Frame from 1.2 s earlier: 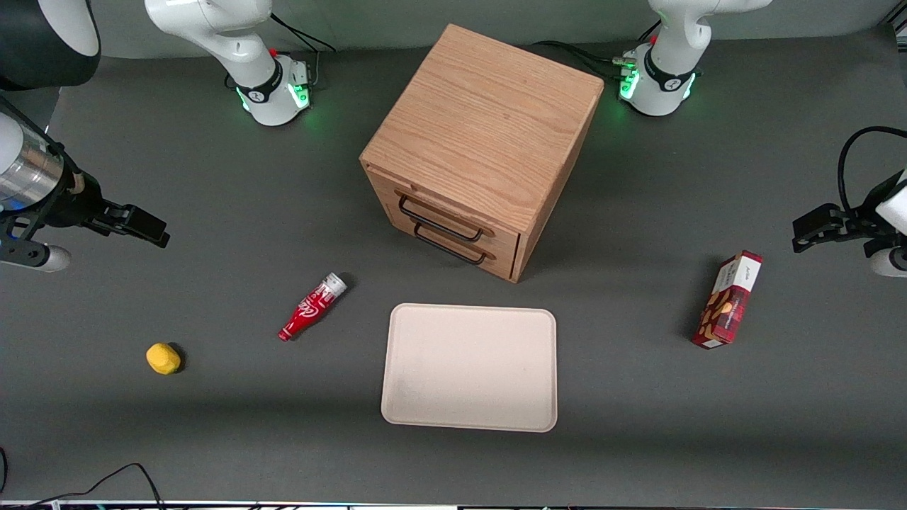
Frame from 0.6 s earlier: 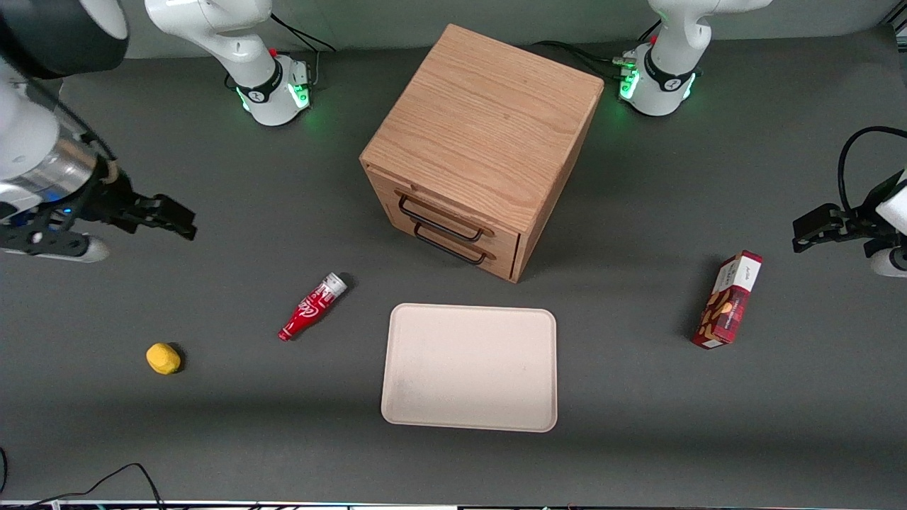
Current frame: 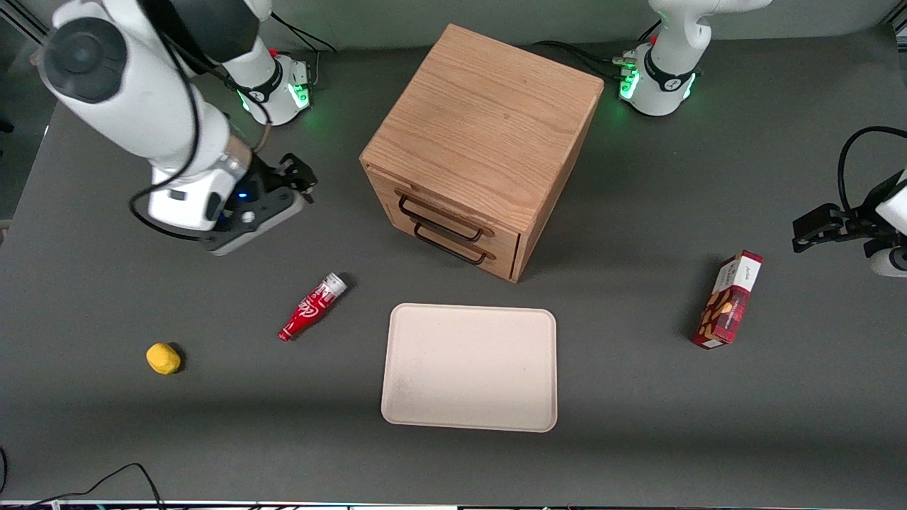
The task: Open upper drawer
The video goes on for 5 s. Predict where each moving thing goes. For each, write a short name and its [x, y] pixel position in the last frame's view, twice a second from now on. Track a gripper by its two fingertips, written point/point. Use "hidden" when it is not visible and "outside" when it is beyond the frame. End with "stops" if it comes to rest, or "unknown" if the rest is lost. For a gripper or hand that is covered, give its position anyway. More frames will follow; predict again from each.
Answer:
upper wooden drawer with black handle: [471, 162] [471, 162] [471, 162] [471, 162] [469, 165] [458, 186] [438, 223] [426, 246] [415, 266] stops
gripper: [259, 229]/[308, 201] [343, 235]/[381, 199] [383, 253]/[414, 215] [411, 256]/[439, 218] [418, 260]/[445, 222] [396, 289]/[418, 250] [361, 328]/[387, 289] [341, 366]/[372, 326] [320, 386]/[355, 345] [222, 367]/[269, 328] [122, 310]/[176, 295]

